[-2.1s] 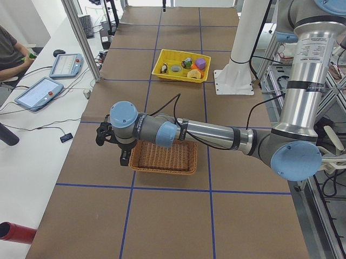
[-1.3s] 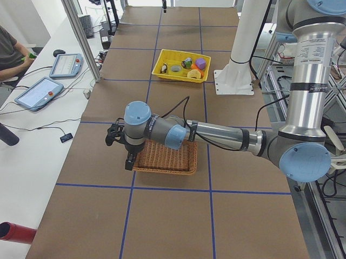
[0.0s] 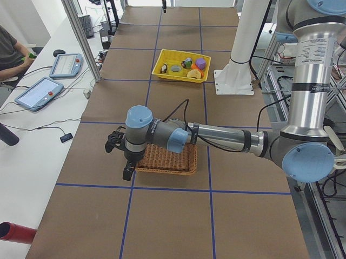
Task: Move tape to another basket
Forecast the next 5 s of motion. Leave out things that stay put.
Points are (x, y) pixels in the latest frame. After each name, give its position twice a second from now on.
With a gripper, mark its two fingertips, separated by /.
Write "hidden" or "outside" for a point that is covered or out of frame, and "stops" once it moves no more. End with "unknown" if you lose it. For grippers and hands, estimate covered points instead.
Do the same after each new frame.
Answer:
yellow tape roll: (176, 70) (176, 70) (176, 70) (176, 70) (176, 70) (176, 70) (176, 70) (176, 70) (176, 70) (175, 67) (173, 63)
robot's left gripper: (128, 179)/(135, 162) (129, 182)/(137, 165) (134, 180)/(140, 162) (137, 177)/(143, 160) (139, 176)/(144, 159) (141, 178)/(146, 161) stops
robot's right gripper: (164, 14)/(163, 10) (164, 14)/(163, 10) (166, 20)/(163, 16) (167, 29)/(164, 25) (167, 43)/(165, 39) (171, 56)/(169, 51) (174, 62)/(172, 57) (175, 65)/(172, 60) (174, 69)/(172, 65) (174, 70)/(173, 67) (173, 64)/(173, 63)

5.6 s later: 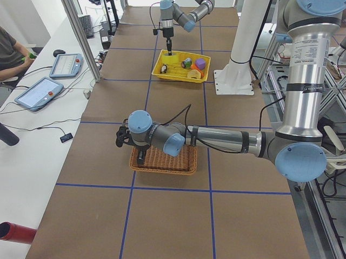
yellow tape roll: (170, 58) (173, 54) (175, 50) (177, 48) (180, 46) (182, 44) (184, 42) stops
robot's left gripper: (142, 161)/(146, 144) (144, 137)/(146, 120) (147, 120)/(149, 104) (152, 103)/(155, 87) (164, 77)/(162, 62) (172, 58)/(166, 43) (176, 45)/(169, 32) (180, 44)/(172, 31) (182, 43)/(175, 30) (183, 41)/(176, 28) (183, 40)/(176, 28)
robot's right gripper: (170, 57)/(170, 57) (171, 55)/(172, 55) (175, 53)/(175, 54) (176, 52)/(176, 53) (179, 50)/(180, 52) (183, 47)/(183, 50) (186, 45)/(187, 48) (189, 45)/(189, 48) (188, 45)/(189, 47) (187, 46)/(188, 49) (186, 47)/(187, 50)

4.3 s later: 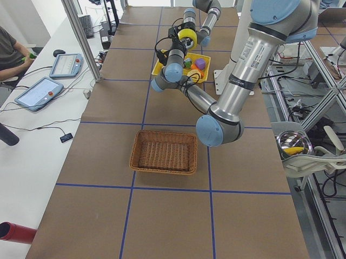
yellow tape roll: (187, 39) (186, 40) (185, 40) (184, 42) (183, 48) (177, 57) (155, 77) (141, 105) (128, 132) (130, 143) (142, 144)
robot's left gripper: (183, 41)/(175, 28) (183, 41)/(176, 28) (182, 36)/(179, 31) (182, 36)/(179, 32) (182, 37)/(180, 34) (176, 52)/(175, 48) (153, 75)/(153, 71) (134, 104)/(134, 100) (121, 128)/(121, 124) (133, 145)/(133, 141) (151, 136)/(151, 133)
robot's right gripper: (188, 45)/(189, 48) (186, 47)/(187, 49) (186, 47)/(187, 50) (184, 45)/(187, 51) (180, 38)/(185, 50) (171, 31)/(174, 42) (162, 30)/(162, 36) (154, 23)/(153, 24) (152, 15)/(151, 11) (159, 14)/(157, 9) (166, 17)/(163, 13)

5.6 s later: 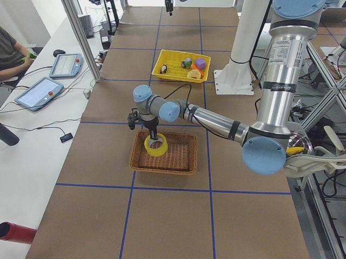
yellow tape roll: (156, 145) (158, 148) (160, 151) (162, 153) stops
robot's left gripper: (156, 139)/(156, 136) (160, 147)/(160, 144) (161, 149)/(161, 145) (161, 149)/(161, 136) (158, 141)/(159, 127) (146, 158)/(151, 142) (143, 172)/(147, 155) (134, 172)/(139, 153) (130, 176)/(134, 158) (135, 176)/(139, 158) (133, 178)/(138, 159)
robot's right gripper: (170, 17)/(167, 14) (170, 17)/(167, 14) (170, 17)/(167, 14) (170, 17)/(167, 13) (168, 11)/(165, 7) (165, 7)/(163, 4) (164, 4)/(163, 0) (164, 4)/(162, 0) (163, 4)/outside (163, 4)/outside (167, 5)/(165, 0)

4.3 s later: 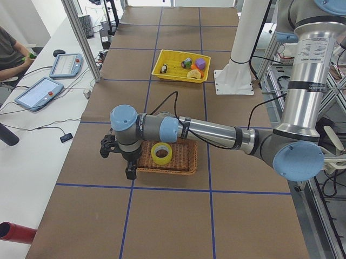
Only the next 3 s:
robot's left gripper: (135, 177)/(138, 158) (134, 178)/(138, 159) (133, 177)/(137, 159) (132, 173)/(137, 154) (132, 167)/(137, 149) (135, 169)/(140, 151) (137, 171)/(141, 153)

